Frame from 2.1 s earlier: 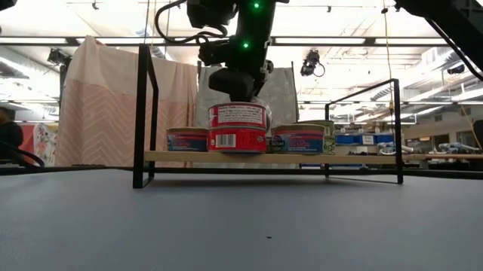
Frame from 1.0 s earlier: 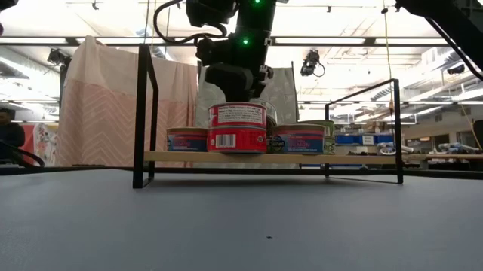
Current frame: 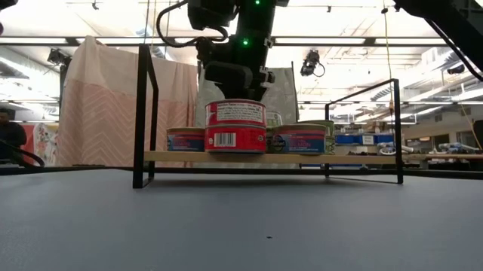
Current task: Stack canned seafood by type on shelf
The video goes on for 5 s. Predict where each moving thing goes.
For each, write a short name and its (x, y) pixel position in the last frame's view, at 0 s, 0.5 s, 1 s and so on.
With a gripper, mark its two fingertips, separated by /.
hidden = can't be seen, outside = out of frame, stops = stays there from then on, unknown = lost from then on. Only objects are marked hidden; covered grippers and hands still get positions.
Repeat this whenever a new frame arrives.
robot's right gripper: (234, 124)/(245, 119) (231, 120)/(243, 116) (216, 64)/(229, 68) outside outside outside outside outside (313, 37)/(313, 38) (329, 57)/(328, 58) (336, 76)/(334, 77)

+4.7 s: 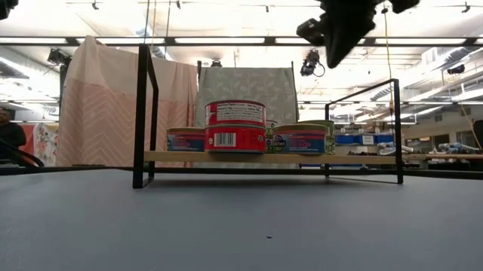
robot's right gripper: (333, 65)/(332, 66) (337, 76)/(335, 76) (333, 93)/(315, 97) (331, 123)/(306, 122) (324, 136)/(305, 129) (327, 137)/(309, 131) (324, 147)/(308, 140) (317, 139)/(307, 131) (315, 131)/(315, 131) (311, 123)/(310, 123) (296, 97)/(296, 97)

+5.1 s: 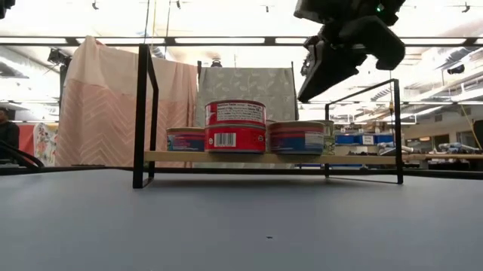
red can with nutrition label: (235, 113) (235, 113) (235, 113) (235, 113) (235, 113) (235, 113) (234, 113) (232, 112) (231, 112) (230, 112) (225, 111)
red can with barcode: (235, 139) (235, 139) (235, 139) (235, 139) (235, 139) (235, 139) (234, 139) (232, 139) (230, 139) (229, 139) (224, 139)
robot's right gripper: (300, 100)/(300, 100) (317, 73)/(319, 84) (304, 47)/(323, 76) (329, 73)/(349, 102) (324, 107)/(345, 134) (304, 94)/(335, 140) (299, 109)/(335, 153) (278, 126)/(306, 176) (281, 124)/(304, 166) (285, 127)/(299, 153) (287, 123)/(301, 150)

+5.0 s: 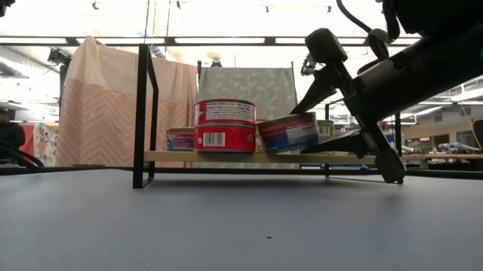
blue and pink salmon can: (288, 133) (293, 93) hidden hidden hidden (199, 77) (199, 80) (199, 84) (195, 86) (192, 96) (187, 103)
robot's right gripper: (287, 123)/(301, 150) (293, 84)/(307, 110) (258, 20)/(267, 46) outside (219, 3)/(225, 29) (204, 53)/(212, 75) (203, 72)/(210, 93) (204, 75)/(211, 95) (192, 70)/(200, 91) (189, 81)/(199, 101) (192, 85)/(202, 105)

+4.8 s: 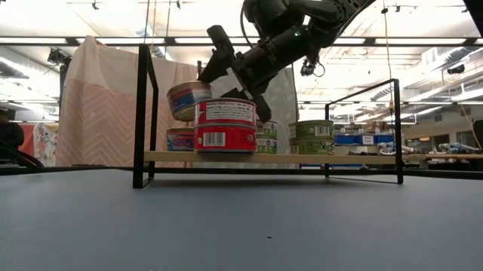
blue and pink salmon can: (191, 102) (182, 104) (179, 105) (182, 106) (187, 112) (189, 115) stops
robot's right gripper: (193, 87)/(203, 107) (189, 76)/(200, 101) (184, 69)/(198, 100) (187, 72)/(201, 102) (199, 77)/(215, 105) (205, 42)/(217, 72) outside outside outside outside outside

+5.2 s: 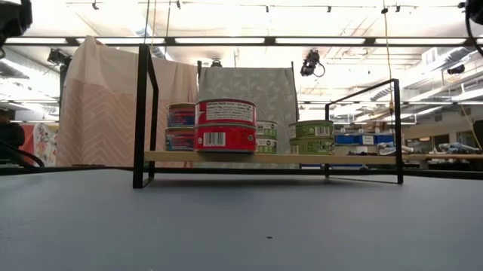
robot's right gripper: outside outside outside outside outside (420, 40)/(419, 40) (411, 55)/(411, 56) (418, 57)/(417, 57) (437, 49)/(434, 50) stops

